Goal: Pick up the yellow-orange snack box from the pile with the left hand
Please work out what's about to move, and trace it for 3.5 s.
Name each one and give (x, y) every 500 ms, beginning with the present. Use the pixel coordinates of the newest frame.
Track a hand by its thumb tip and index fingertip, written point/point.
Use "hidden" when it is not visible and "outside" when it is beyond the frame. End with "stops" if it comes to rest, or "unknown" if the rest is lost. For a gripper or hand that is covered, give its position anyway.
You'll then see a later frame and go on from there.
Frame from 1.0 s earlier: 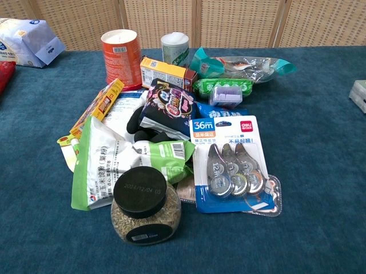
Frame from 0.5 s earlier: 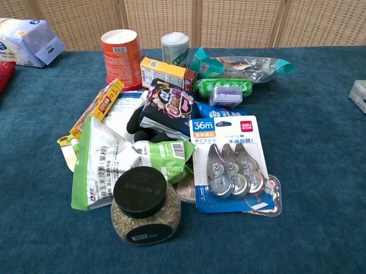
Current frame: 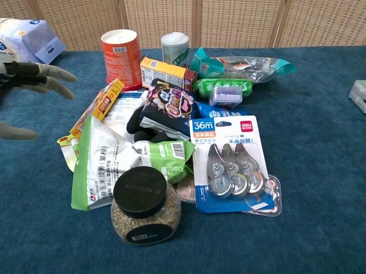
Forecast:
yellow-orange snack box: (97, 109) (93, 109) (74, 107) (74, 107) (74, 107) (74, 107) (70, 104) (46, 56)
five-fingered robot hand: (37, 135)/(76, 79) (59, 135)/(87, 90) (2, 121)/(23, 81) outside (32, 115)/(37, 75) (62, 118)/(63, 84) (62, 114)/(66, 89) (36, 70)/(41, 43)

